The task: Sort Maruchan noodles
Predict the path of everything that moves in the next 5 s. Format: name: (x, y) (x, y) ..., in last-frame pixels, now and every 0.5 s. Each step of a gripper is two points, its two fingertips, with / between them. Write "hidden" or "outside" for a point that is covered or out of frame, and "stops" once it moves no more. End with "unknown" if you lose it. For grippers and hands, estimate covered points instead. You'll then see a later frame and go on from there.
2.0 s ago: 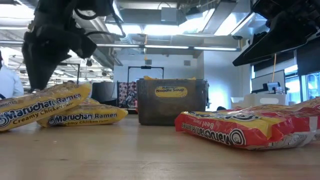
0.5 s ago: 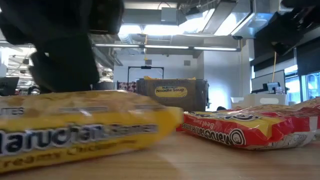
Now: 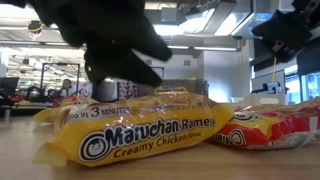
yellow creamy chicken ramen packet: (138, 128) (138, 128) (139, 107) (140, 118) (141, 125) (143, 126) (145, 124) (132, 118) (107, 110) (87, 99) (98, 129)
red beef ramen packet: (249, 127) (249, 127) (249, 127) (249, 127) (249, 127) (251, 128) (253, 124) (246, 124) (231, 129) (231, 129) (245, 130)
robot's left gripper: (159, 81)/(166, 57) (84, 100)/(80, 71) (68, 132)/(58, 115) (78, 127)/(70, 111) (83, 124)/(76, 108) (47, 94)/(32, 48) (69, 149)/(75, 134) (79, 144)/(85, 131) (77, 120)/(68, 106) (36, 117)/(29, 97) (48, 65)/(44, 17)
robot's right gripper: outside/(257, 26) outside/(212, 31) (169, 53)/(181, 89) (154, 62)/(175, 102) (154, 86)/(177, 122) (169, 74)/(187, 104) (163, 86)/(183, 116) (143, 84)/(167, 123) (128, 49)/(150, 103) (135, 39)/(153, 94) (162, 72)/(182, 114)

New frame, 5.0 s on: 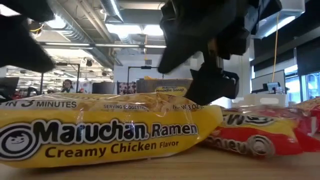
yellow creamy chicken ramen packet: (98, 129) (98, 129) (93, 130) (93, 118) (97, 109) (118, 92) (192, 34) (225, 2) (200, 0) (182, 0) (161, 0)
red beef ramen packet: (245, 130) (270, 126) (266, 126) (260, 127) (253, 127) (248, 126) stops
robot's left gripper: (48, 65)/(44, 17) (56, 69)/(48, 26) (34, 109)/(16, 79) (19, 145)/outside (42, 136)/(28, 117) (39, 63)/(14, 9) (122, 17)/outside outside outside outside (160, 7)/outside
robot's right gripper: (162, 72)/(182, 114) (191, 52)/(206, 89) (147, 73)/(173, 117) (108, 55)/(140, 114) (96, 62)/(123, 110) (121, 61)/(127, 78) (212, 0)/(206, 19) outside outside outside outside

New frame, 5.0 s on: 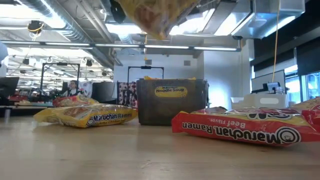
yellow creamy chicken ramen packet: (161, 0) (169, 34) (169, 55) (170, 76) (170, 96) stops
yellow creamy chicken ramen packet: (86, 116) (86, 116) (86, 116) (86, 116) (86, 116) (86, 116) (86, 116) (86, 116) (80, 119) (77, 130) (68, 139)
robot's left gripper: (160, 7)/outside (164, 44)/(165, 39) (162, 79)/(163, 77) (163, 98)/(163, 96) (167, 96)/(167, 95) (160, 68)/(162, 66) (106, 74)/(107, 72) (95, 106)/(106, 104) (88, 107)/(94, 101) (85, 119)/(78, 109) (97, 102)/(82, 84)
robot's right gripper: outside (304, 32)/(291, 43) (297, 41)/(286, 50) (297, 37)/(286, 47) (298, 34)/(285, 45) (298, 34)/(285, 45) (296, 34)/(284, 44) (293, 32)/(282, 43) (299, 30)/(284, 42) (301, 62)/(278, 72) (254, 114)/(245, 114)

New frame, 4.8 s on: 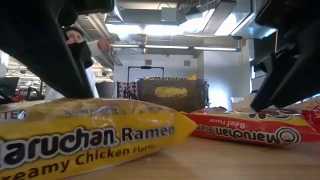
yellow creamy chicken ramen packet: (67, 138) (70, 139) (70, 139) (70, 139) (60, 117) (73, 107) (86, 120) (97, 118) (109, 111) (179, 82) (205, 42)
red beef ramen packet: (248, 126) (239, 122) (244, 121) (246, 120) (242, 121) (242, 121) (242, 120) (242, 120) (242, 120) hidden (242, 120)
robot's left gripper: (92, 107)/(75, 92) (102, 96)/(88, 75) (102, 66)/(90, 33) (16, 69)/outside outside (26, 147)/outside (44, 137)/(19, 139) (53, 131)/(32, 130) (71, 104)/(59, 93) (80, 56)/(66, 15) (150, 34)/outside
robot's right gripper: (273, 104)/(257, 107) (253, 116)/(247, 113) (253, 62)/(245, 72) (205, 50)/(204, 87) (179, 85)/(191, 120) (163, 43)/(175, 97) (127, 54)/(154, 115) (100, 60)/(134, 121) (108, 76)/(124, 104) (194, 49)/(190, 67) (241, 17)/(225, 38)

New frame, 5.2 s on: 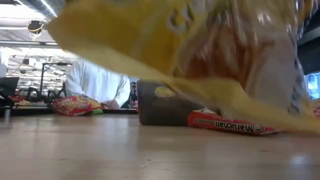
yellow creamy chicken ramen packet: (200, 25) (150, 3) (147, 0) (140, 0) (160, 5) (183, 3) (184, 20) (171, 53) (166, 76) (165, 91) (166, 91)
robot's left gripper: (151, 31)/outside (153, 10)/outside outside outside (164, 11)/outside (191, 13)/outside (179, 28)/(181, 22) (168, 61)/(167, 57) (162, 88)/(161, 86) (157, 101)/(156, 100) (155, 89)/(153, 85)
robot's right gripper: outside/(215, 1) outside outside outside outside outside outside/(302, 4) outside/(283, 25) outside/(281, 28) stops

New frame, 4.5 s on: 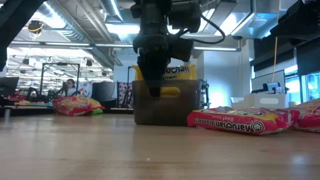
red beef ramen packet: (242, 120) (242, 120) (242, 120) (242, 120) (237, 122) (224, 127) (229, 131) (253, 131) (244, 134) (240, 134) (244, 134)
robot's left gripper: (157, 101)/(156, 100) (155, 89)/(153, 85) (169, 40)/(173, 32) (189, 31)/outside (185, 40)/outside (186, 41)/(208, 0) (143, 121)/(166, 90) (165, 129)/(188, 119) (165, 108)/(188, 93) (170, 115)/(203, 78) (191, 142)/(224, 122)
robot's right gripper: outside/(281, 27) outside/(281, 28) outside/(281, 27) (298, 34)/(266, 50) (267, 109)/(261, 109) (249, 107)/(248, 107) (274, 109)/(273, 109) outside outside (276, 90)/(272, 99) (279, 97)/(269, 134)

